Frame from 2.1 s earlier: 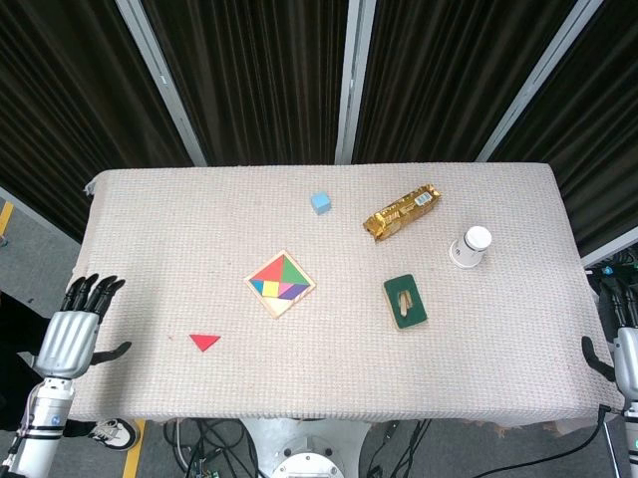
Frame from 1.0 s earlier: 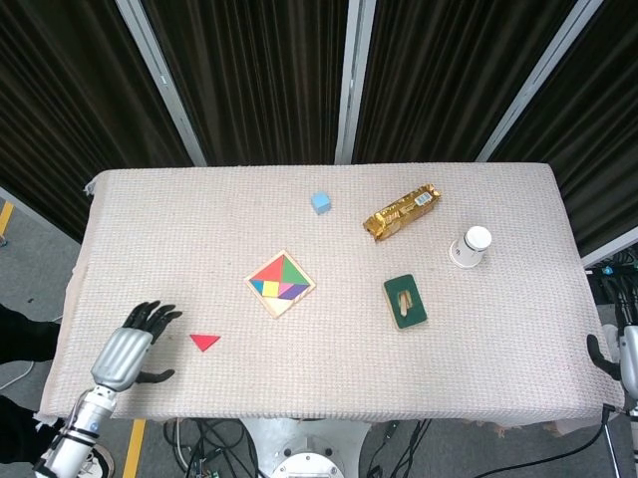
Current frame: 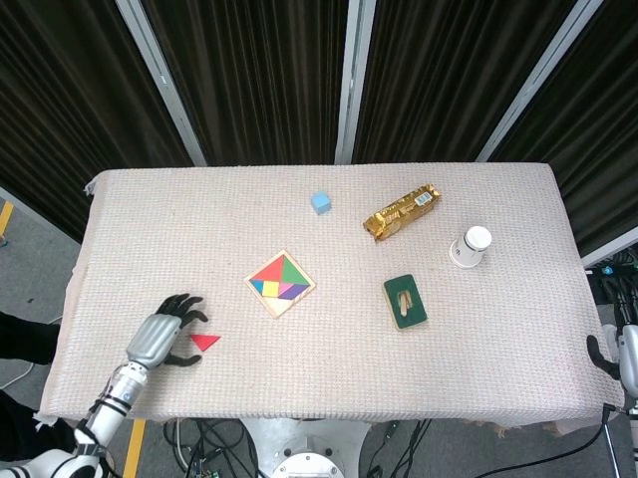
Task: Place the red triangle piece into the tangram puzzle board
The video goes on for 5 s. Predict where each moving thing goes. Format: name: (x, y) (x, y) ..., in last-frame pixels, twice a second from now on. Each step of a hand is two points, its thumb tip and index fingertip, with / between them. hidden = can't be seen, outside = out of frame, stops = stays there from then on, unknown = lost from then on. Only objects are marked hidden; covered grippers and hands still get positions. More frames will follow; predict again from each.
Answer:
red triangle piece: (204, 342) (204, 342) (204, 342) (204, 342) (204, 342) (204, 341) (210, 337) (233, 325) (268, 309) (274, 303) (275, 300)
left robot hand: (200, 356)/(207, 321) (202, 353)/(207, 323) (203, 353)/(208, 325) (205, 354)/(209, 328) (206, 353)/(207, 331) (206, 352)/(206, 333) (211, 348)/(212, 329) (233, 337)/(235, 317) (267, 321)/(270, 301) (275, 314)/(277, 295) (277, 311)/(278, 293)
right robot hand: (590, 337)/(608, 283) (590, 337)/(608, 283) (589, 337)/(606, 283) (589, 337)/(606, 283) (590, 337)/(608, 283) (591, 337)/(608, 283) (592, 335)/(611, 282) (597, 333)/(617, 280) (604, 333)/(626, 282) stops

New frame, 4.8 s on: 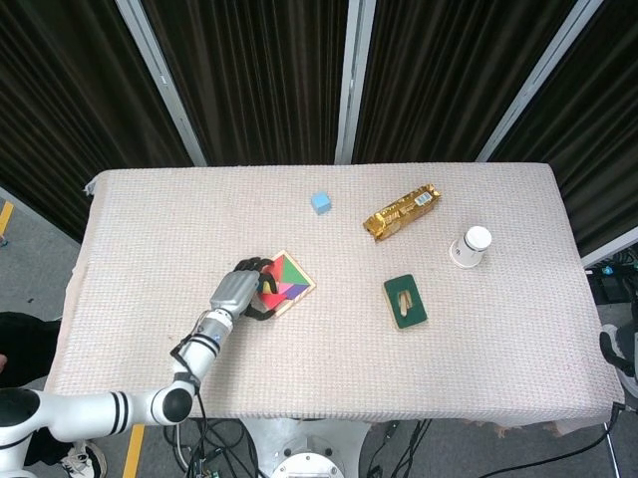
left robot hand: (274, 311)/(275, 293) (281, 312)/(281, 293) (279, 314)/(279, 295) (281, 315)/(280, 297) (281, 316)/(282, 294) (284, 313)/(287, 283) (289, 311)/(293, 275) (286, 309)/(289, 273) (284, 306)/(284, 271) (286, 307)/(288, 270) (233, 302)/(235, 262)

